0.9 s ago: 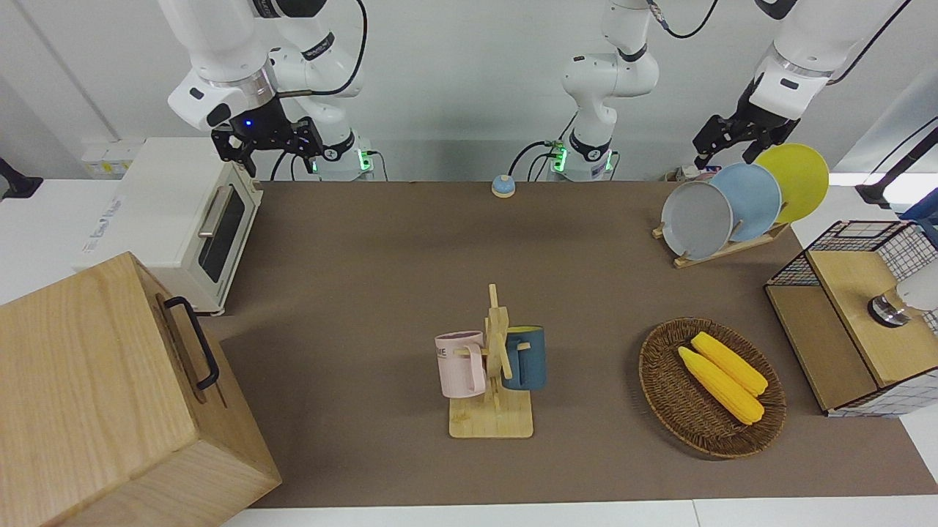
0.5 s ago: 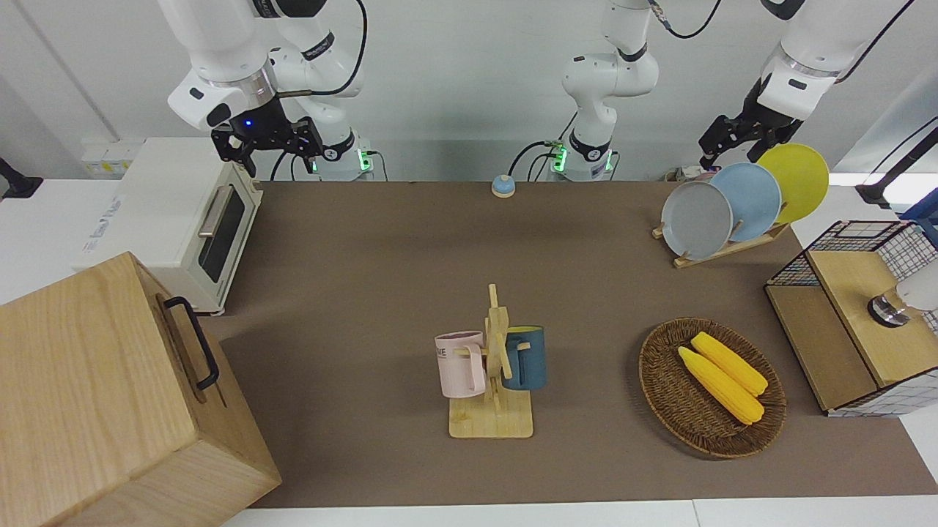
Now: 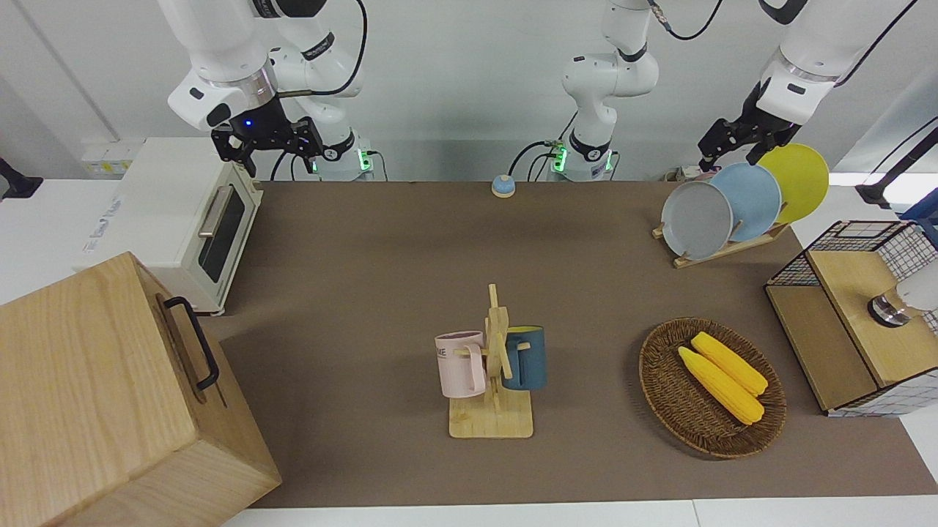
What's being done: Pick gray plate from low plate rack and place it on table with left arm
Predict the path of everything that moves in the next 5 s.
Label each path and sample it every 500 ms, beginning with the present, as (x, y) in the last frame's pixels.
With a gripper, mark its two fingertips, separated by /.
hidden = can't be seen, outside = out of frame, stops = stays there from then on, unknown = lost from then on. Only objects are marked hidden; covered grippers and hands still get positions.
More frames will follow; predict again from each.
gray plate: (696, 220) (696, 220) (696, 220) (696, 220) (696, 220) (696, 218) (706, 206) (697, 194) (652, 201) (632, 221) (616, 228)
right gripper: (702, 167)/(752, 164) (702, 190)/(741, 184) (697, 199)/(726, 194) (691, 202)/(710, 199) (693, 199)/(703, 198) (696, 198)/(703, 196) (706, 184)/(714, 184) (708, 172)/(715, 173) (676, 179)/(682, 181) (654, 200)/(658, 204) (635, 208)/(639, 212)

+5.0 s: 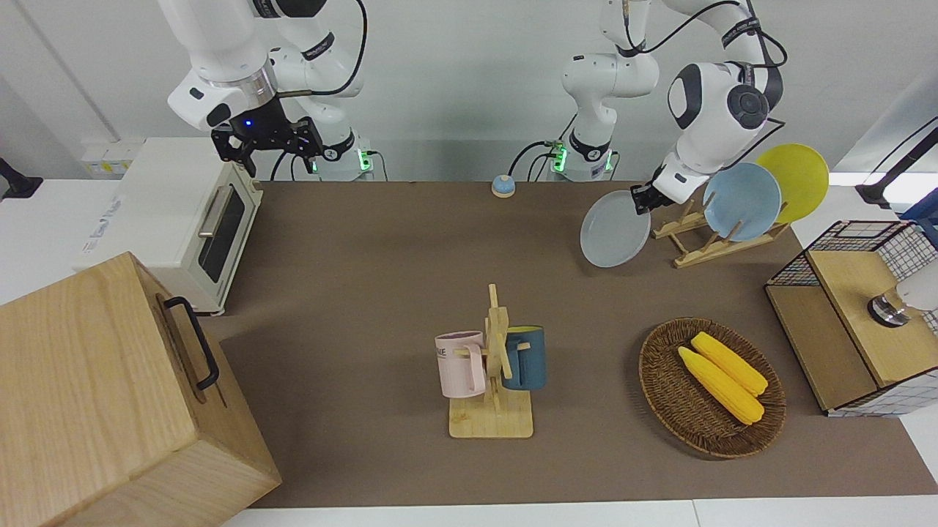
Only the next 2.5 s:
gray plate: (616, 228) (603, 237) (591, 245) (583, 250) stops
right gripper: (635, 208)/(639, 212) (620, 213)/(624, 218) (605, 219)/(609, 223) (607, 218)/(617, 220) (642, 203)/(671, 199) (670, 192)/(714, 183)

